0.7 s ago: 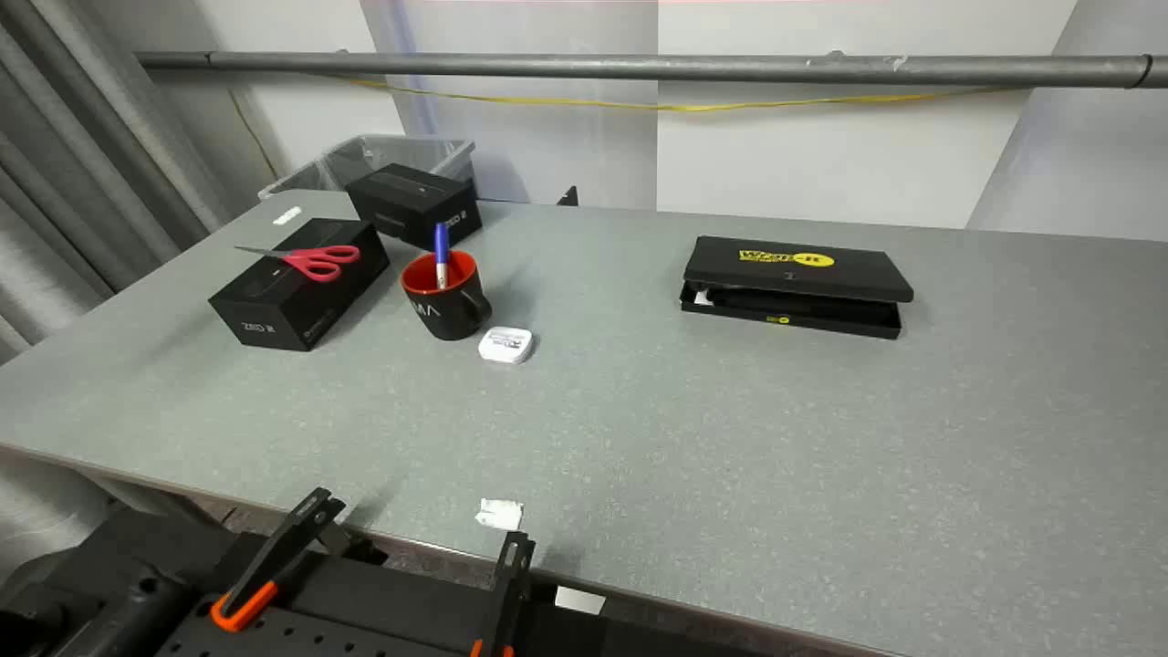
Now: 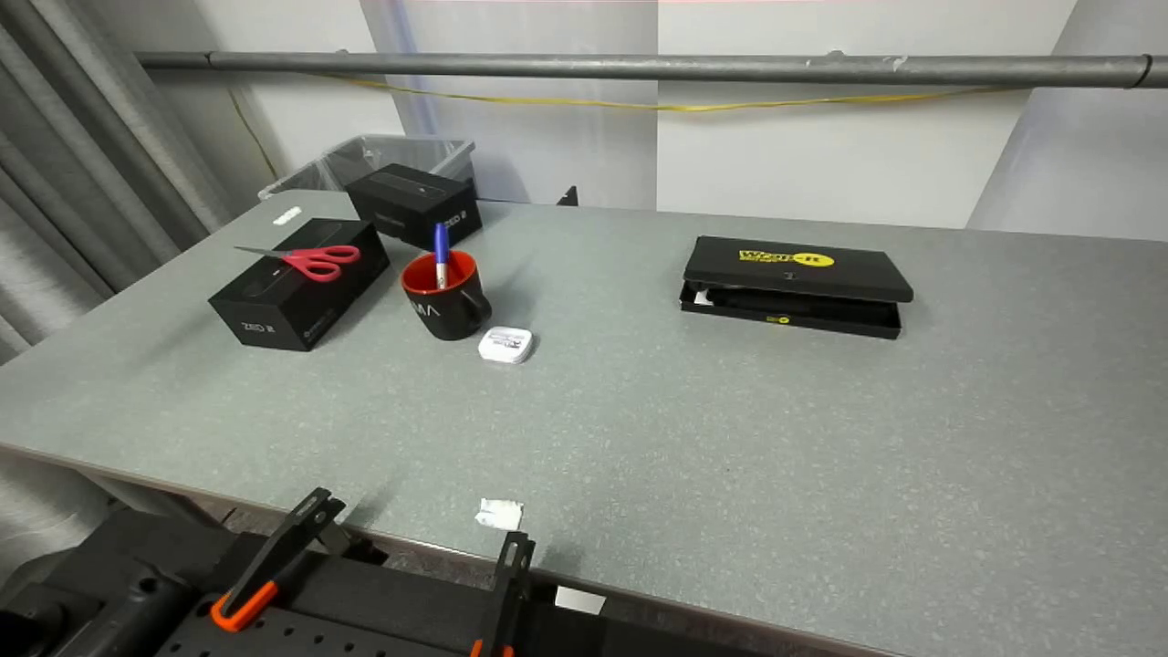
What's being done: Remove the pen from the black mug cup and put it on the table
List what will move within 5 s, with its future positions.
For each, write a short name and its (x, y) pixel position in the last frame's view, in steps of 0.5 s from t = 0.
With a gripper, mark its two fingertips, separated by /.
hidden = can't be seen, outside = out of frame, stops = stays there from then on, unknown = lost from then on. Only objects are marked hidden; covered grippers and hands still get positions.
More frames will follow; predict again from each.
gripper: outside (528, 39)/(389, 58) (507, 62)/(376, 81) (495, 98)/(384, 119) (485, 170)/(406, 184) (484, 176)/(410, 186) (479, 200)/(407, 210) (470, 220)/(400, 231) (477, 227)/(409, 236) (476, 238)/(431, 244) (457, 240)/(448, 241)

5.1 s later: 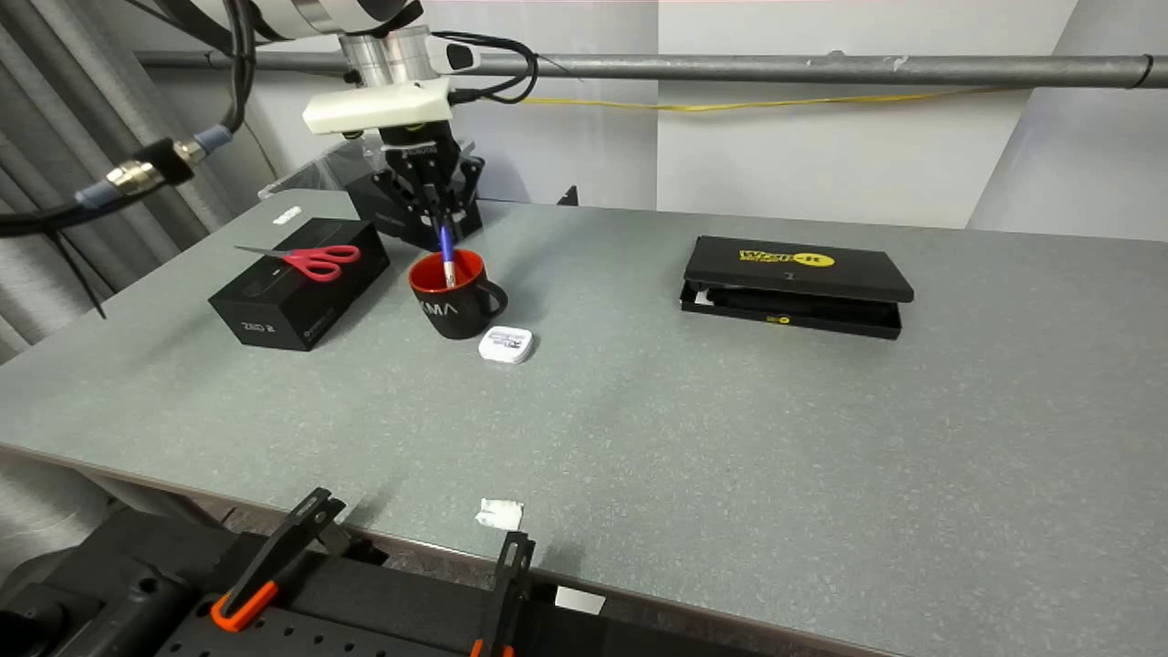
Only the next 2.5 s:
blue-capped marker pen: (449, 270) (444, 246) (489, 168) (551, 251) (563, 300) (548, 307)
gripper: (457, 240)/(448, 240) (452, 214)/(443, 214) (496, 127)/(486, 128) (582, 235)/(572, 235) (606, 251)/(582, 251) (625, 230)/(567, 230)

